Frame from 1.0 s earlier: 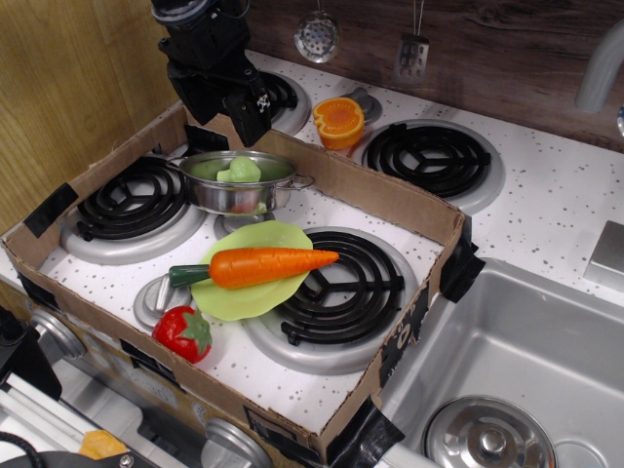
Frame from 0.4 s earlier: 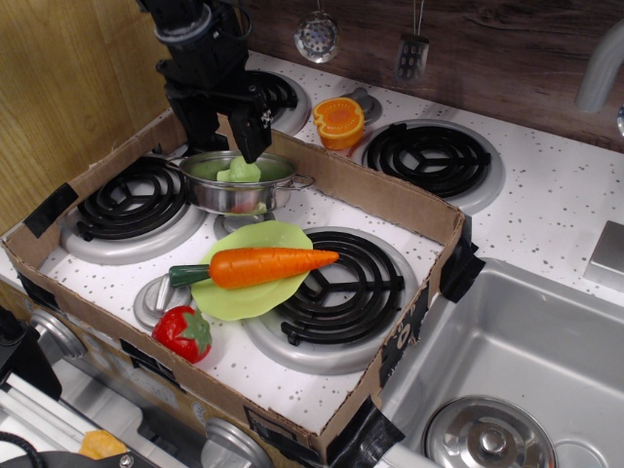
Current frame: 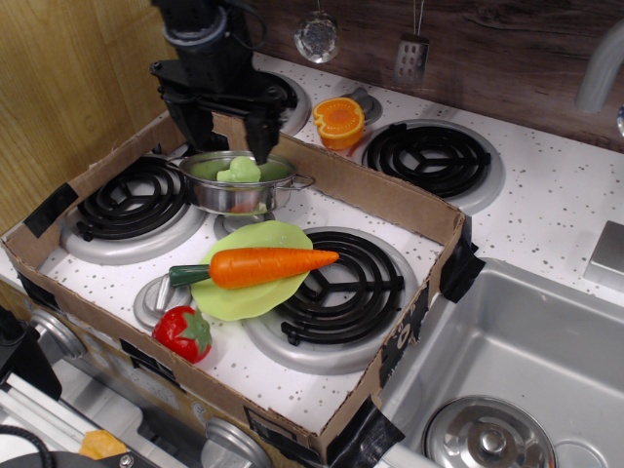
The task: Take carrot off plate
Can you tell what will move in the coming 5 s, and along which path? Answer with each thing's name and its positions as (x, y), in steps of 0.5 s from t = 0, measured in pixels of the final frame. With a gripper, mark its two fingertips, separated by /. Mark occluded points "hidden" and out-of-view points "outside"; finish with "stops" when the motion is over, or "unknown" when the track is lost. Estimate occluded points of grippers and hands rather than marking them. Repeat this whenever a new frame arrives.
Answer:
orange toy carrot: (254, 267) (254, 267) (254, 267) (254, 267) (254, 267) (254, 267) (247, 274) (233, 227) (177, 180) (138, 183) (118, 189)
black robot gripper: (199, 146)/(261, 163) (200, 189)/(259, 182) (202, 232)/(256, 202) (203, 274)/(254, 221) (216, 289)/(265, 231) (228, 305)/(272, 244) (224, 300)/(257, 260) (209, 251)/(244, 213) (156, 205)/(196, 174) (115, 199)/(164, 181) (99, 189)/(147, 187)

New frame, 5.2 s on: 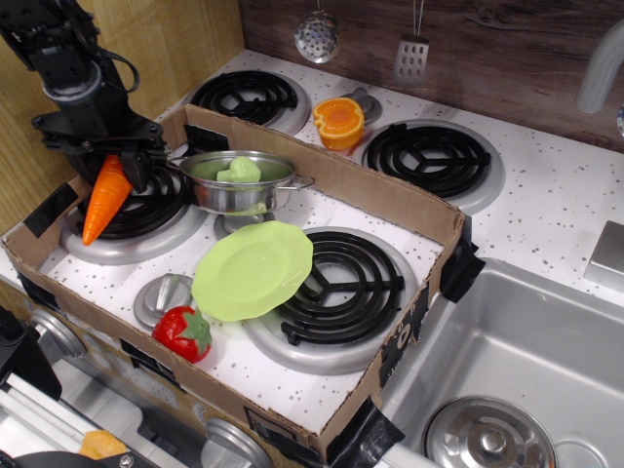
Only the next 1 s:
orange toy carrot: (110, 191) (119, 196) (123, 192)
black robot gripper: (93, 185)/(140, 189) (101, 191)/(153, 200) (101, 177)/(161, 193)

